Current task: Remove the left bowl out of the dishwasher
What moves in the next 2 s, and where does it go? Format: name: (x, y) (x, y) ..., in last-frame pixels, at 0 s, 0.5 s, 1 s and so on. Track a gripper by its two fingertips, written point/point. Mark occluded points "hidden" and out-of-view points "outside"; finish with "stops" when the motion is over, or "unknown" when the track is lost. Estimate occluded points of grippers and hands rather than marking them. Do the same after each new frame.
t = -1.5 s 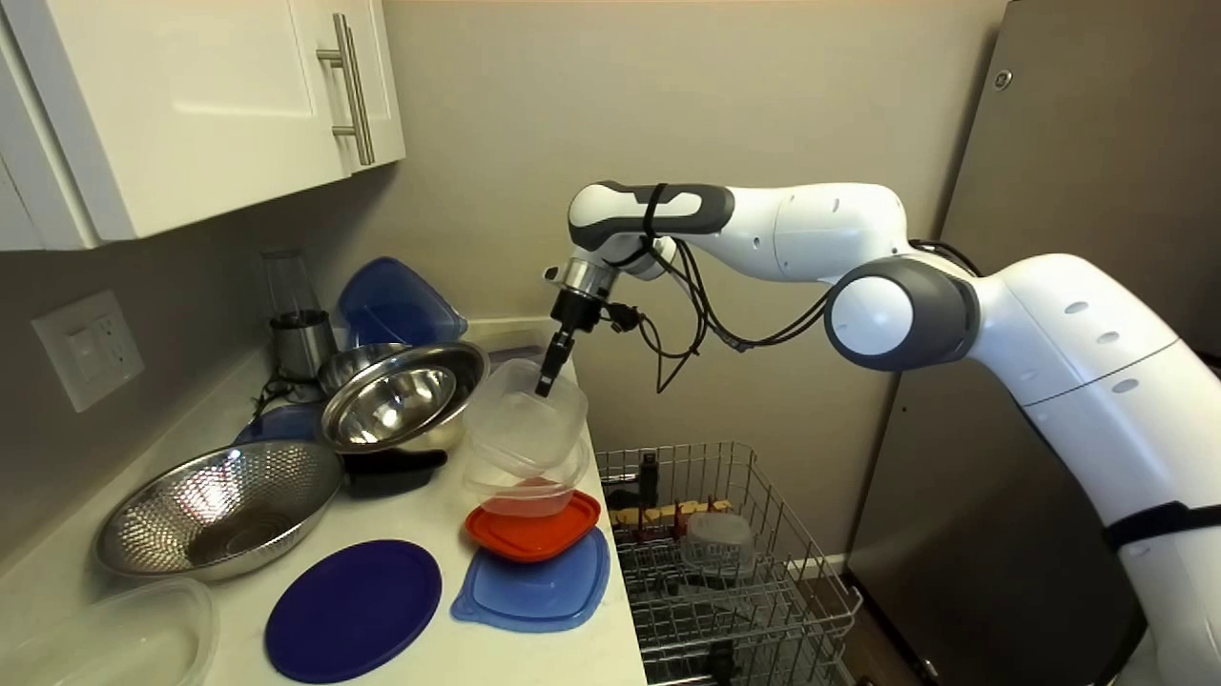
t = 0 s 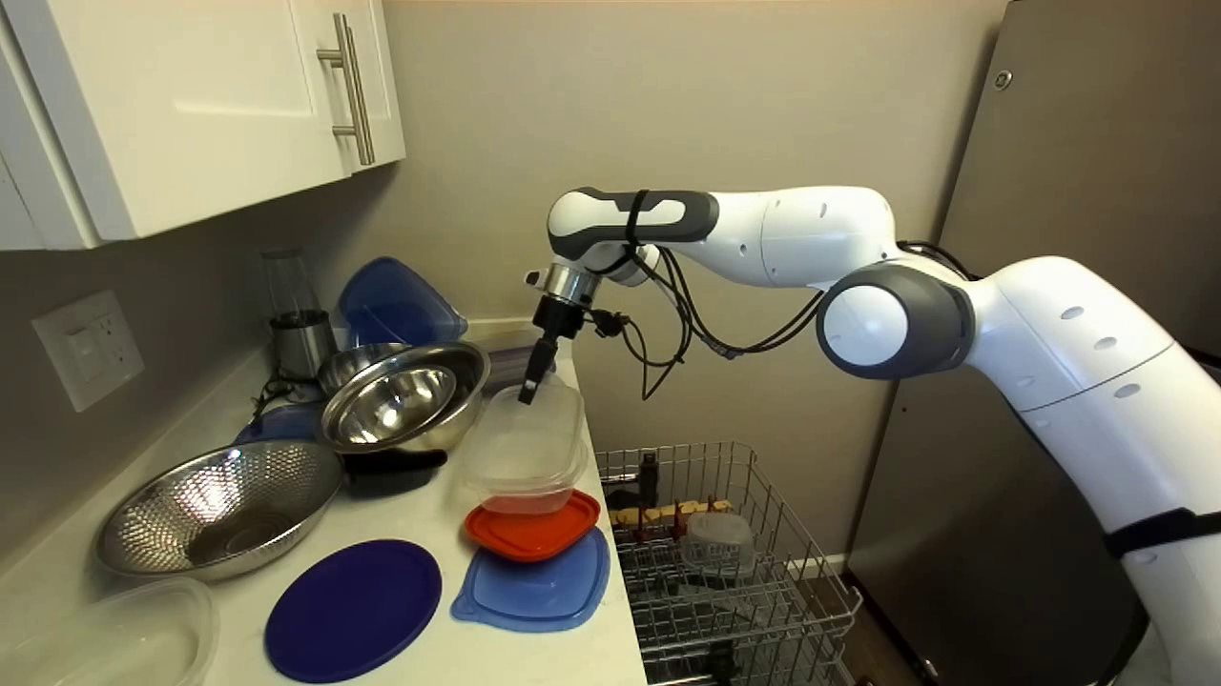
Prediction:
gripper: (530, 397)/(525, 403) (532, 385)/(527, 392) (537, 343)/(530, 351) (556, 318)/(547, 328) (576, 319)/(566, 332)

